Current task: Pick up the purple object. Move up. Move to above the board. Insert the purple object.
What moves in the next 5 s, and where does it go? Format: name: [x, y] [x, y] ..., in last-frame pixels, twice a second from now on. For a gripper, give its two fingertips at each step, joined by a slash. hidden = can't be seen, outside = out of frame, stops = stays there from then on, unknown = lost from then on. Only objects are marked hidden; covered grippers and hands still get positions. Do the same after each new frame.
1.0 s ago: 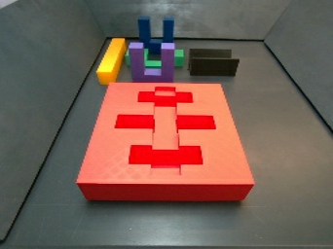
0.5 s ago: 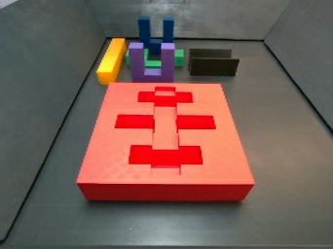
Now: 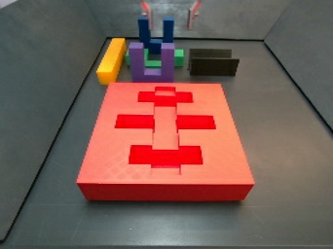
purple U-shaped block: [152, 64] [152, 64] [152, 64] [152, 64] [151, 64] [151, 62] [152, 55] [153, 43] [151, 15] [150, 1] hidden
gripper: [190, 27]/[154, 28] [187, 35]/[150, 37] [185, 49]/[149, 49] [184, 55]/[149, 56] [174, 55]/[158, 55] [175, 54]/[158, 54] [175, 55]/[159, 55] [178, 45]/[161, 45] outside outside outside

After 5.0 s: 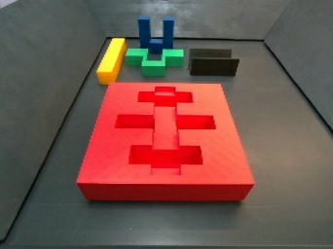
purple U-shaped block: hidden [147, 1] [138, 16] [145, 50] [158, 96] [168, 115] [175, 124] [175, 129] [168, 130] [167, 139] [168, 145]
gripper: outside outside outside [199, 26]/[161, 28] [209, 73]/[172, 76] [217, 95]/[182, 99] [222, 108]/[189, 110] [221, 115]/[189, 116] [211, 117]/[180, 117] [211, 125]/[181, 125] [208, 140]/[180, 140]

